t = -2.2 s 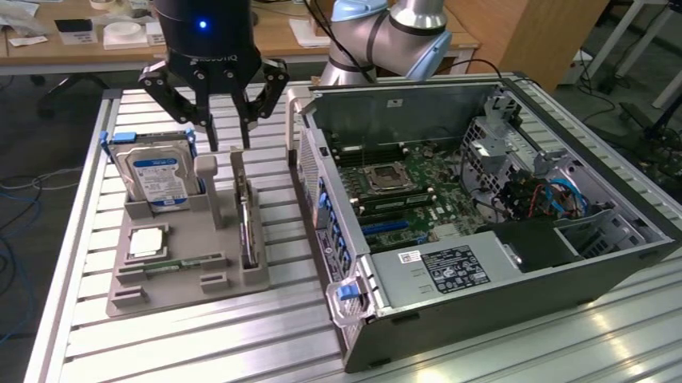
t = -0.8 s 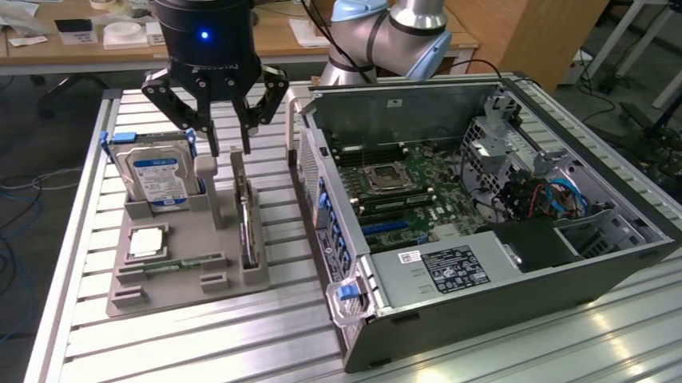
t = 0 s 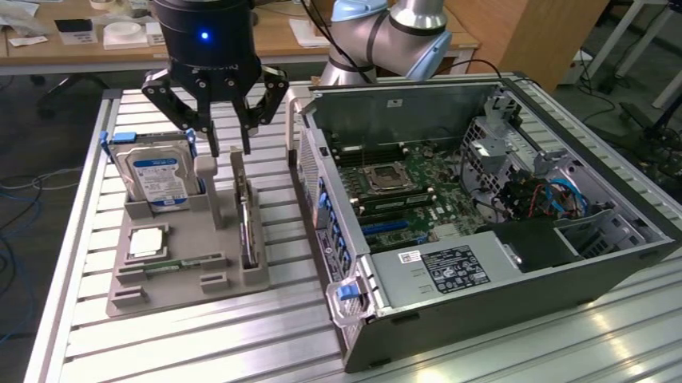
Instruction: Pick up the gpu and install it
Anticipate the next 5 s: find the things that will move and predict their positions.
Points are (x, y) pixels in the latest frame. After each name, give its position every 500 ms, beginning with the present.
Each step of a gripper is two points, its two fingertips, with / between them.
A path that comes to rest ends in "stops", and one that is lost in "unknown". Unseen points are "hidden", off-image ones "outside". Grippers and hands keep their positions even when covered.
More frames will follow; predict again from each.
black two-finger gripper: (215, 155)/(246, 153) (216, 157)/(247, 155) (216, 159)/(247, 156) (216, 160)/(247, 158) (216, 162)/(247, 159) (216, 162)/(247, 159) (216, 163)/(247, 160) (217, 165)/(248, 162) stops

